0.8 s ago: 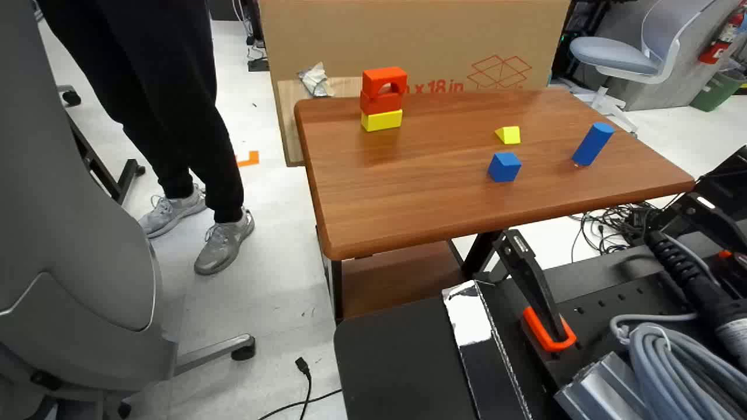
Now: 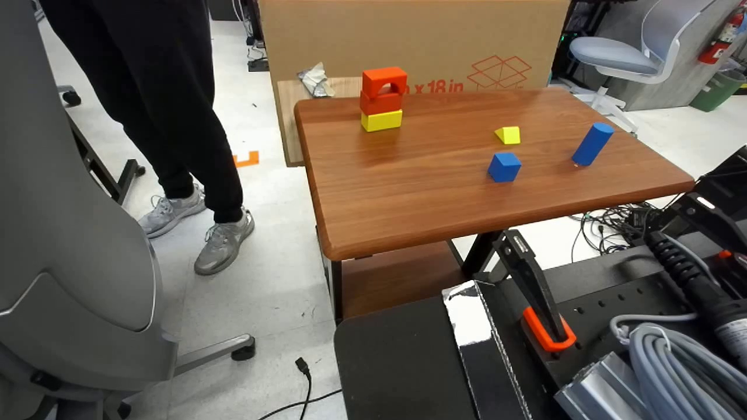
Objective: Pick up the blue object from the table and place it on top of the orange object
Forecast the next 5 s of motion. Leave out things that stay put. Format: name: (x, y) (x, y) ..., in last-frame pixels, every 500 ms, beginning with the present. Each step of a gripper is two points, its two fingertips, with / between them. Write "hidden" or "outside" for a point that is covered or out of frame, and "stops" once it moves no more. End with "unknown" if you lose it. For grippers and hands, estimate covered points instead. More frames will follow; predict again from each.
blue cube: (504, 167) (504, 167) (504, 167) (504, 167) (504, 167) (504, 167) (504, 167) (504, 159) (503, 102) (494, 2) hidden
black robot gripper: outside outside (547, 19)/(626, 26) (504, 94)/(570, 99) (495, 120)/(558, 122) (489, 142)/(549, 142) (483, 165)/(540, 161) (490, 168)/(522, 164) (489, 110)/(516, 108) (479, 5)/(509, 5) outside

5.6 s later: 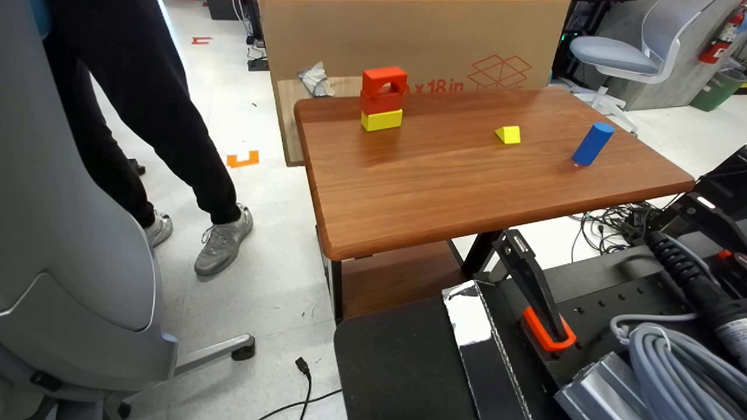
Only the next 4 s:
blue cube: hidden (423, 1) (405, 16) (402, 28) (399, 40) (396, 50) (392, 56) (389, 63) (389, 63)
black robot gripper: outside outside (392, 24)/(419, 22) (390, 36)/(415, 34) (388, 48)/(412, 45) (384, 57)/(409, 54) (379, 61)/(407, 57) (373, 65)/(405, 60) (354, 42)/(409, 35)

